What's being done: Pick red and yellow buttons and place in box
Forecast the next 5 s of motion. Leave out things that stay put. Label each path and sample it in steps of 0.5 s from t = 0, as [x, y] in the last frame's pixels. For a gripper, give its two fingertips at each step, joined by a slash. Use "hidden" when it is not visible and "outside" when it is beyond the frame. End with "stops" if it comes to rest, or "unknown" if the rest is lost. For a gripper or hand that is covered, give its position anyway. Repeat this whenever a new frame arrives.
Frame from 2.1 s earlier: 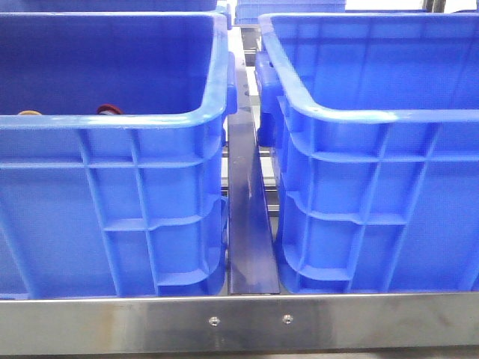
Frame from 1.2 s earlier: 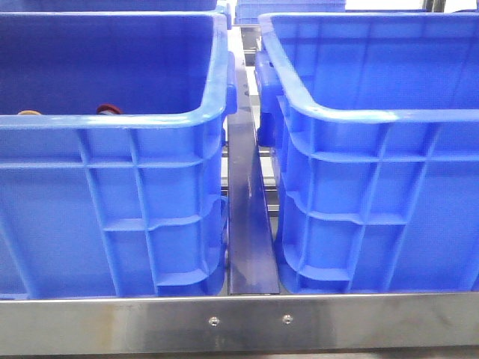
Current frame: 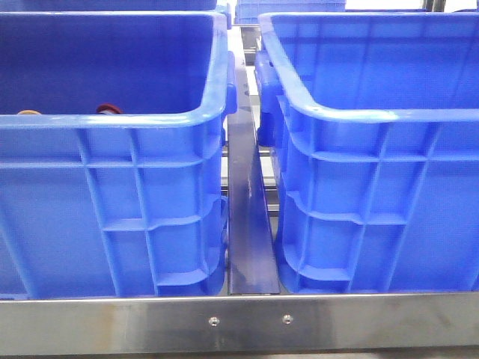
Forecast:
yellow push button: [28, 129] [28, 129] [28, 129] hidden [39, 80] [107, 23] [204, 16] [210, 17] stops
robot's left gripper: outside outside outside/[34, 132] [2, 148]/[29, 143] [6, 89]/[31, 81] [99, 20]/[118, 3] [192, 14]/outside stops

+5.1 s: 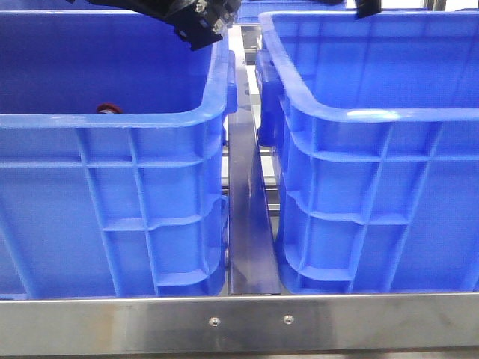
yellow push button: [210, 17] [210, 17] [256, 5] [374, 9] [397, 83] [391, 110] [379, 120] [374, 123] stops
robot's left gripper: [193, 14]/outside [193, 13]/outside [183, 28]/outside [183, 29]/outside [185, 27]/outside [185, 26]/outside [185, 26]/outside [107, 9]/outside [9, 85]/[63, 74] [37, 111]/[86, 104] [65, 143]/[109, 136]
robot's right gripper: outside outside outside outside [398, 59]/[425, 65] [389, 96]/[414, 101] [391, 79]/[430, 86] [440, 71]/outside [447, 53]/outside stops

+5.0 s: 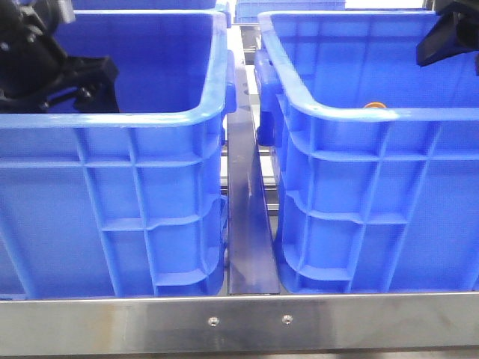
red push button: hidden hidden [85, 68] [143, 42] [202, 16] [213, 11] [214, 12] [239, 21] [364, 59] [460, 91] [444, 100]
robot's left gripper: [65, 143]/[109, 136] [79, 142]/[102, 139] [72, 76]/[93, 72] [177, 1]/outside [209, 1]/outside [209, 1]/outside [208, 2]/outside [191, 11]/[230, 1] [186, 25]/[223, 16] stops
robot's right gripper: [449, 53]/outside [452, 53]/outside [452, 53]/outside [420, 48]/[464, 65] outside outside outside outside outside outside [463, 79]/outside

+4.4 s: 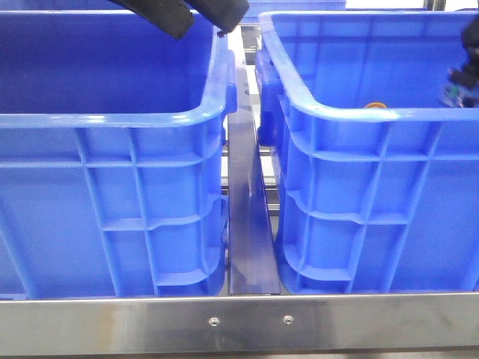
red push button: [463, 89] [447, 98] [431, 107] [434, 113] stops
robot's left gripper: [186, 25]/[222, 17] [186, 26]/[222, 17] [186, 26]/[222, 17] [186, 26]/[222, 17] [186, 25]/[222, 17] outside outside outside outside outside outside
robot's right gripper: outside [475, 75]/outside [438, 85]/[465, 86] [428, 90]/[462, 92] [438, 44]/[473, 45] outside outside outside outside outside outside

